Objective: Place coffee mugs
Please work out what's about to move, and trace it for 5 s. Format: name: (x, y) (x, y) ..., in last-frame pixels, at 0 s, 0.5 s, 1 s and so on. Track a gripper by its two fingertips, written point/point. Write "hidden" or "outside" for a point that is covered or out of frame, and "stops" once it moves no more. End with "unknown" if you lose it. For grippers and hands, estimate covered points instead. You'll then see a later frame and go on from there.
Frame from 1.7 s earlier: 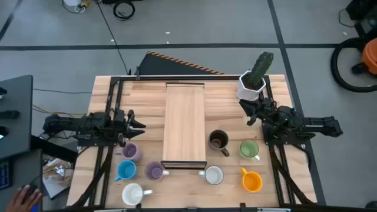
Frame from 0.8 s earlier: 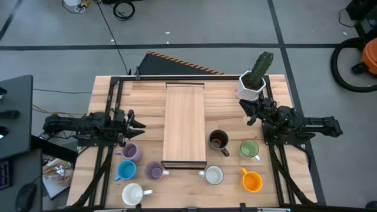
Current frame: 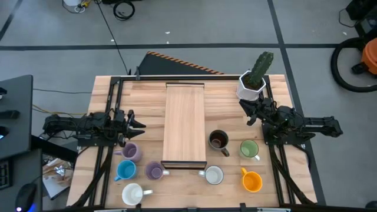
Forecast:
robot's left gripper: (146, 127)/(145, 132) (146, 127)/(145, 132) (146, 127)/(145, 132) (144, 123)/(142, 128) (144, 121)/(143, 126) (143, 111)/(144, 115) (144, 112)/(145, 117) (145, 119)/(145, 123) (146, 118)/(145, 123) (144, 112)/(144, 118) (143, 111)/(144, 116)
robot's right gripper: (239, 102)/(240, 100) (239, 102)/(240, 100) (239, 102)/(240, 100) (241, 100)/(241, 98) (244, 96)/(245, 95) (244, 98)/(245, 96) (232, 98)/(233, 96) (227, 99)/(229, 97) (231, 113)/(232, 110) (234, 136)/(236, 134) (233, 145)/(236, 142)

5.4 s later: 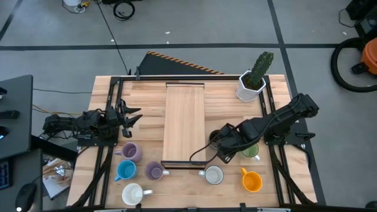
dark grey mug: (219, 142) (219, 142) (219, 142) (219, 142) (219, 142) (218, 141) (217, 138) (220, 129) (223, 118) (218, 108) (207, 99)
robot's left gripper: (141, 109)/(142, 115) (142, 109)/(143, 115) (142, 108)/(143, 113) (141, 107)/(143, 112) (141, 107)/(143, 112) (141, 107)/(143, 112) (142, 108)/(143, 114) (142, 109)/(144, 114) (142, 109)/(144, 114) (143, 110)/(144, 115) (145, 116)/(145, 121)
robot's right gripper: (227, 152)/(233, 145) (228, 151)/(233, 145) (228, 154)/(233, 149) (225, 155)/(230, 150) (222, 154)/(227, 149) (226, 152)/(228, 150) (228, 147)/(229, 145) (231, 138)/(232, 136) (234, 127)/(235, 125) (228, 111)/(229, 108) (218, 100)/(218, 97)

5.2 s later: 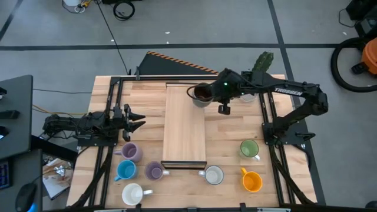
dark grey mug: (203, 95) (201, 93) (200, 90) (198, 89) stops
robot's left gripper: (146, 117)/(146, 122) (145, 116)/(146, 121) (145, 116)/(145, 121) (145, 116)/(145, 121) (145, 116)/(145, 121) (145, 116)/(146, 121) (145, 116)/(146, 121) (146, 119)/(147, 124) (144, 123)/(145, 127) (147, 130)/(147, 135) (138, 143)/(138, 147)
robot's right gripper: (213, 100)/(213, 97) (208, 97)/(208, 95) (209, 92)/(209, 90) (208, 93)/(208, 90) (208, 91)/(208, 86) (205, 90)/(206, 82) (209, 88)/(211, 78) (215, 92)/(218, 83) (214, 108)/(217, 99) (212, 114)/(214, 105) (210, 117)/(212, 107)

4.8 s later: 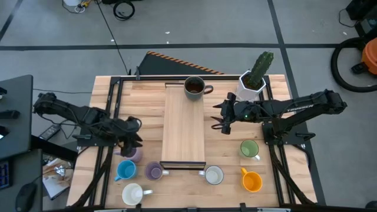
robot's left gripper: (142, 142)/(142, 146) (138, 149)/(139, 154) (131, 158)/(132, 162) (121, 154)/(123, 159) (117, 154)/(120, 161) (114, 151)/(117, 159) (112, 150)/(115, 157) (113, 151)/(115, 158) (126, 148)/(126, 156) (129, 145)/(127, 152) (131, 147)/(129, 154)
robot's right gripper: (211, 117)/(213, 107) (210, 118)/(212, 108) (210, 118)/(212, 108) (209, 119)/(211, 109) (209, 120)/(211, 110) (209, 121)/(210, 111) stops

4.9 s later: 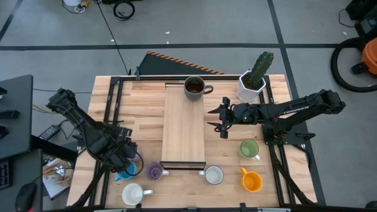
lilac ribbed mug: (131, 153) (131, 153) (130, 152) (130, 148) (130, 145) (135, 139) (140, 128) (147, 116) (159, 105) (166, 99) (169, 96)
robot's left gripper: (131, 146)/(129, 153) (127, 151)/(125, 158) (126, 151)/(124, 158) (128, 152)/(127, 156) (129, 152)/(128, 154) (131, 146)/(131, 148) (133, 135)/(132, 136) (139, 120)/(137, 121) (154, 109)/(153, 110) (158, 102)/(157, 102) (164, 102)/(162, 103)
robot's right gripper: (207, 123)/(208, 113) (207, 123)/(208, 113) (207, 123)/(208, 113) (207, 123)/(208, 113) (207, 123)/(208, 113) (207, 123)/(208, 113) (206, 121)/(207, 112) (211, 116)/(212, 106) stops

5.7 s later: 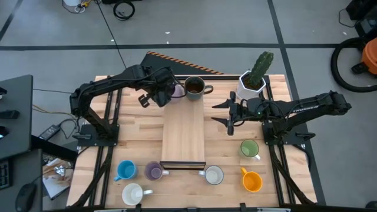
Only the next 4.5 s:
robot's left gripper: (165, 96)/(164, 97) (166, 93)/(163, 95) (170, 90)/(166, 94) (171, 87)/(167, 92) (170, 85)/(167, 90) (160, 97)/(159, 102) (146, 131)/(146, 135) (132, 155)/(133, 159) (127, 164)/(128, 168) (124, 177)/(125, 181)

